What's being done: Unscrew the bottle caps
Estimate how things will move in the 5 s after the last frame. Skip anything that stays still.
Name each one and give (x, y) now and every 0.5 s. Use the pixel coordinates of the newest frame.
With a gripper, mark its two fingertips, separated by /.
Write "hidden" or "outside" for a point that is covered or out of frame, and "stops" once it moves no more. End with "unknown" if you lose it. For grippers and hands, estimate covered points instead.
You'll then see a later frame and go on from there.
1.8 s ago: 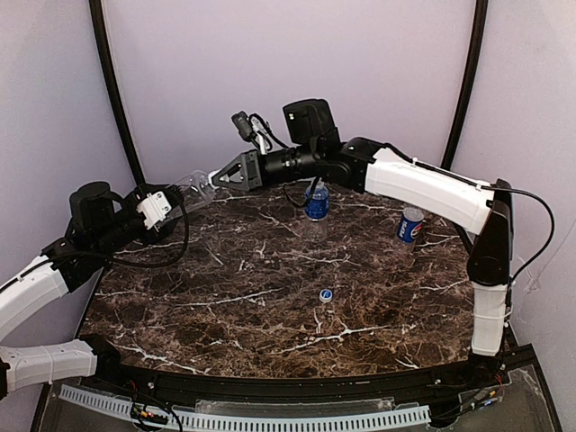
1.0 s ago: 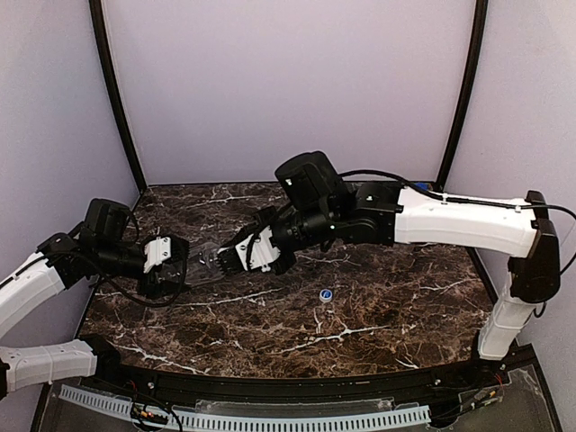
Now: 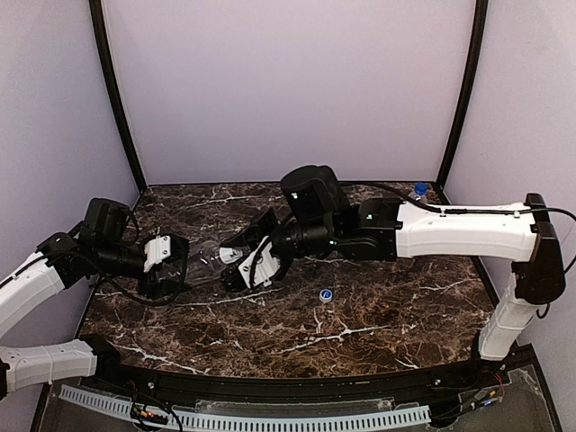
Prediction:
clear unlabeled plastic bottle: (190, 265) (191, 253) (190, 234) (189, 221) (188, 214) (189, 217) (193, 248) (193, 254) (174, 217) (166, 203) (169, 204)
white bottle cap: (229, 254) (229, 239) (224, 217) (222, 203) (220, 196) (221, 200) (231, 234) (238, 236) (268, 279) (279, 299) (279, 299)
robot's left gripper: (188, 257)/(190, 287) (189, 249)/(192, 278) (181, 218)/(192, 246) (175, 207)/(188, 234) (174, 205)/(188, 232) (175, 206)/(188, 233) (189, 237)/(195, 267) (190, 258)/(192, 288) (161, 220)/(178, 237) (154, 218)/(173, 231) (159, 217)/(177, 232)
robot's right gripper: (231, 263)/(222, 246) (232, 274)/(216, 222) (240, 157)/(258, 133) (222, 192)/(245, 195) (218, 192)/(229, 194) (219, 196)/(224, 197) (232, 245)/(232, 234) (240, 256)/(235, 241) (257, 267)/(258, 255) (278, 306)/(281, 297) (268, 302)/(280, 274)

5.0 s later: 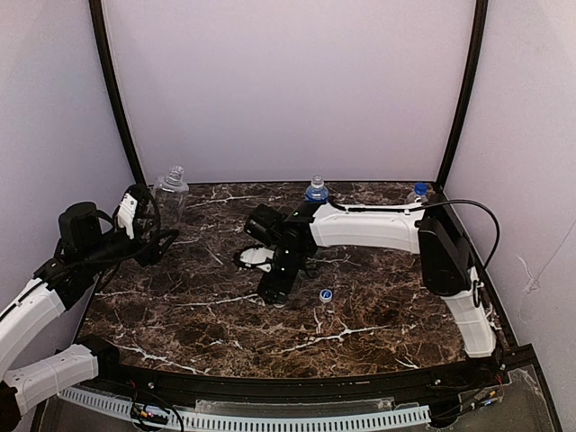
clear unlabeled plastic bottle: (168, 203) (173, 206) (187, 211) (204, 215) (247, 213) (257, 217) (264, 220) stops
Pepsi bottle: (411, 219) (411, 219) (411, 219) (411, 219) (411, 219) (411, 219) (411, 219) (411, 219) (411, 219) (411, 219) (403, 208)
solid blue bottle cap: (420, 188) hidden hidden hidden hidden hidden (420, 188) hidden (420, 188) (420, 188) (413, 178)
robot's left gripper: (159, 217)/(177, 232) (169, 218)/(183, 237) (178, 221)/(188, 243) (175, 217)/(192, 247) (148, 238)/(176, 249) (142, 248)/(170, 253) stops
robot's right gripper: (268, 302)/(280, 274) (209, 200)/(223, 166) (175, 186)/(181, 173) (179, 186)/(182, 178) (243, 189)/(250, 183) (255, 196)/(263, 191) (250, 202)/(272, 188) (253, 152)/(280, 133) (393, 166)/(426, 161) (409, 190)/(430, 187) (416, 190)/(425, 189)

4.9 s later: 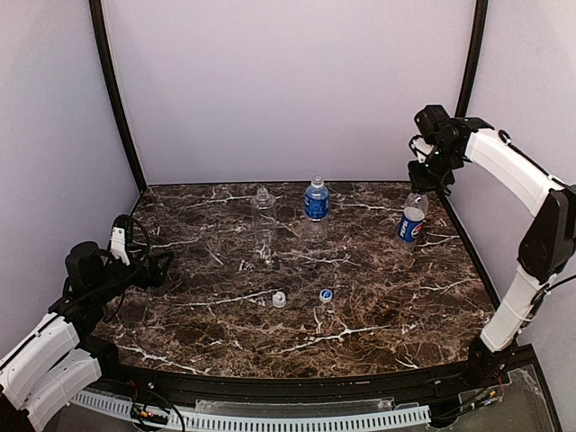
Pepsi bottle: (412, 219) (343, 133) (222, 165) (175, 214) (169, 221) (164, 205) (162, 199) (164, 198) (172, 237) (179, 266) (175, 239)
solid blue bottle cap: (420, 188) (366, 111) (257, 134) (207, 178) (199, 187) (198, 187) (197, 187) (200, 187) (208, 224) (214, 251) (209, 218)
robot's left gripper: (146, 248)/(172, 254) (147, 240)/(173, 251) (140, 188)/(166, 216) (164, 215)/(178, 252) (167, 224)/(174, 241) (150, 199)/(159, 214) (146, 188)/(155, 202) (150, 190)/(158, 205) (168, 219)/(174, 235) (181, 267)/(183, 281) (178, 242)/(182, 255)
robot's right gripper: (415, 190)/(425, 189) (386, 113)/(396, 112) (231, 126)/(238, 120) (189, 190)/(195, 183) (185, 194)/(199, 179) (203, 176)/(221, 177) (196, 184)/(210, 187) (200, 186)/(203, 187) (210, 216)/(211, 208) (221, 260)/(214, 247) (220, 257)/(214, 203)

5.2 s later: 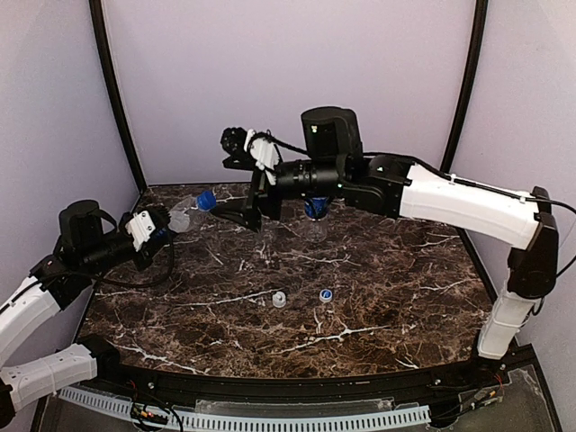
Pepsi bottle: (173, 224) (174, 208) (175, 209) (175, 214) (183, 256) (184, 267) (181, 249) (176, 223) (175, 221) (177, 234) (186, 276)
solid blue bottle cap: (206, 201) (203, 189) (203, 192) (205, 197) (218, 243) (219, 254) (213, 232) (205, 206) (207, 204) (211, 219) (221, 264)
robot's left gripper: (170, 222)/(176, 233) (164, 208)/(171, 218) (165, 208)/(171, 217) (166, 209)/(172, 217) (186, 259)/(187, 269) (186, 270)/(187, 279) (183, 251)/(186, 261) (171, 222)/(176, 230) (169, 217)/(174, 225) (171, 223)/(176, 232) (190, 279)/(191, 290)
robot's right gripper: (213, 212)/(225, 166) (202, 181)/(218, 179) (199, 186)/(210, 186) (201, 191)/(207, 190) (219, 259)/(216, 245) (228, 281)/(209, 244) (216, 247)/(218, 193) (195, 200)/(215, 192) (196, 206)/(211, 203) (201, 213)/(208, 209) (222, 277)/(216, 263)

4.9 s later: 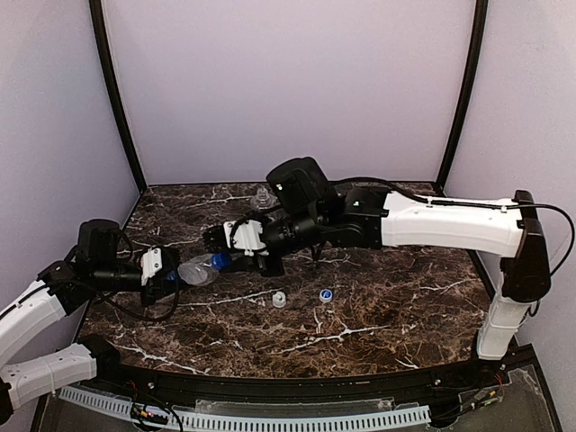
Pepsi bottle: (186, 274) (185, 283) (185, 275) (184, 238) (183, 233) (182, 232) (182, 232) (186, 247) (191, 262) (189, 253) (189, 250)
solid blue bottle cap: (221, 261) (221, 274) (219, 259) (215, 222) (215, 219) (214, 219) (213, 218) hidden hidden hidden (377, 283)
robot's left gripper: (189, 272)/(190, 283) (188, 285)/(189, 295) (189, 277)/(190, 287) (180, 239)/(184, 248) (174, 227)/(179, 235) (173, 225)/(178, 234) (174, 226)/(178, 235) (192, 266)/(194, 275) (193, 276)/(194, 285) (187, 254)/(192, 263) (187, 252)/(191, 261)
robot's right gripper: (220, 272)/(217, 257) (224, 280)/(216, 269) (232, 291)/(209, 246) (222, 174)/(241, 153) (208, 209)/(227, 206) (210, 214)/(227, 212) (214, 219)/(219, 218) (232, 272)/(231, 260) (244, 254)/(240, 241) (365, 237)/(373, 234) (370, 286)/(385, 281)

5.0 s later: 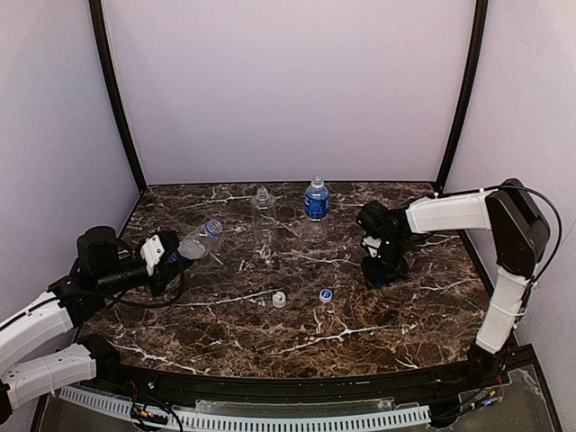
Pepsi bottle: (189, 249) (190, 248) (189, 247) (192, 247) (238, 239) (361, 228) (376, 204) stops
robot's left gripper: (187, 252)/(192, 261) (191, 251)/(195, 260) (195, 248)/(198, 259) (194, 245)/(198, 259) (187, 229)/(200, 269) (165, 233)/(190, 259) (140, 236)/(170, 251) (140, 237)/(170, 252) (141, 237)/(171, 253) (139, 236)/(170, 251) (121, 232)/(153, 241)
robot's right gripper: (369, 287)/(387, 281) (276, 236)/(297, 205) (201, 227)/(200, 193) (194, 213)/(194, 205) (223, 197)/(223, 189) (348, 189)/(352, 185) (372, 166)/(379, 164) (372, 169)/(379, 167) (364, 172)/(393, 164) (438, 144)/(470, 150) (460, 228)/(488, 242)

